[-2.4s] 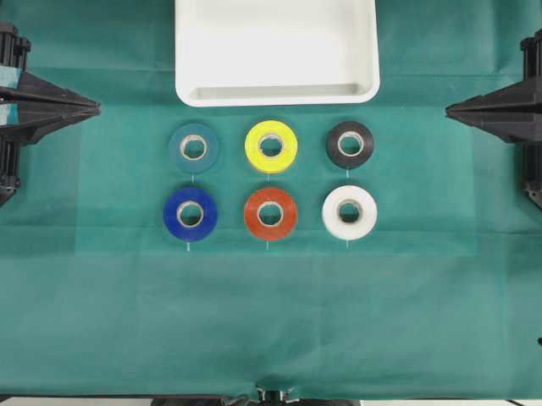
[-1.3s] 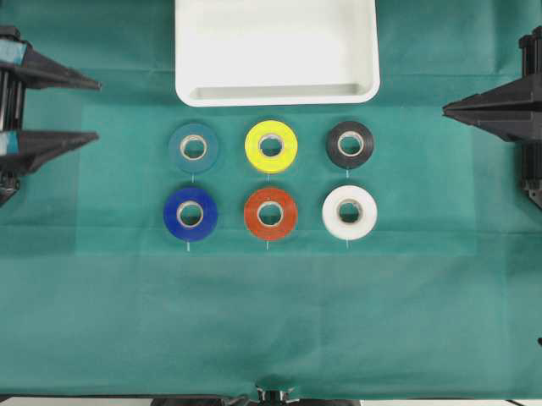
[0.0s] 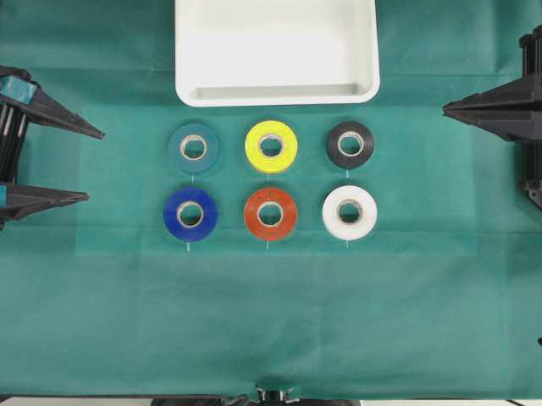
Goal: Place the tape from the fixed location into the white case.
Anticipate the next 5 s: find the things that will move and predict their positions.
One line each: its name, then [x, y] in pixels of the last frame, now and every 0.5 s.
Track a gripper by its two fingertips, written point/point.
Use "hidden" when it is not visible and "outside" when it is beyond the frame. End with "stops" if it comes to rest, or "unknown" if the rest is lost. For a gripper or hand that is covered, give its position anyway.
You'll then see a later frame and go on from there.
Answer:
robot's left gripper: [105, 130]/[84, 208] [141, 137]/[121, 215] [171, 143]/[151, 222] [186, 158]/[169, 232] [178, 167]/[165, 237] [172, 168]/[160, 238] [181, 177]/[168, 245] [181, 196]/[169, 257] [190, 204]/[179, 261] [191, 207]/[181, 262] [191, 208]/[181, 262]

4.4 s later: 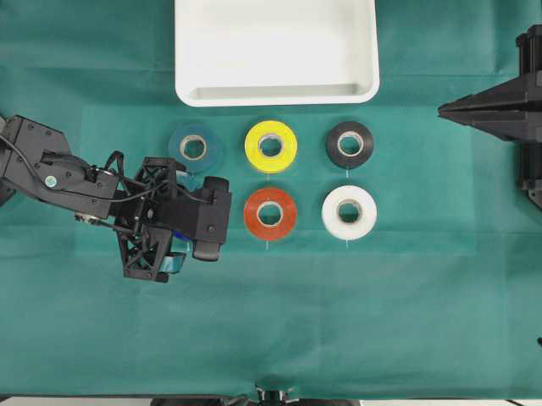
blue tape roll: [191, 214] [191, 214] [191, 214] [191, 214] [191, 214] [190, 213] [188, 211] [186, 208] [184, 207] stops
robot's left gripper: [190, 207]/[180, 262] [191, 208]/[181, 261] [190, 209]/[180, 261] [185, 227]/[182, 241] [185, 227]/[182, 241] [187, 228]/[184, 241] [182, 225]/[179, 240] stops

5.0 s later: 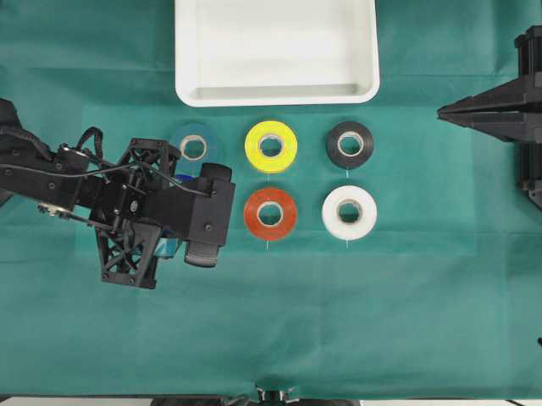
blue tape roll: [181, 206] [168, 173] [179, 103] [172, 54] [175, 46] [219, 36] [263, 27] [273, 25] [269, 28] [265, 30] [263, 31]
robot's left gripper: [182, 222]/[178, 239] [186, 181]/[185, 197] [186, 116]/[187, 132] [179, 68]/[182, 83] [182, 59]/[186, 75] [236, 44]/[238, 59] [280, 37]/[282, 52] [280, 37]/[282, 53] [279, 42]/[281, 57] [272, 41]/[274, 55] [272, 42]/[274, 55]

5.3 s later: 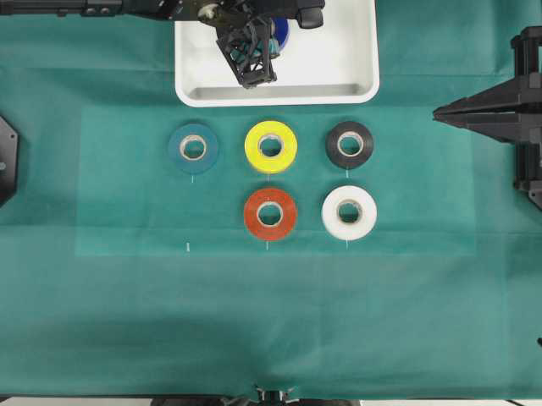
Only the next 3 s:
robot's left gripper: [272, 43]/[275, 55] [271, 33]/[277, 65] [272, 28]/[279, 68] [274, 17]/[281, 59] outside/[274, 44] stops

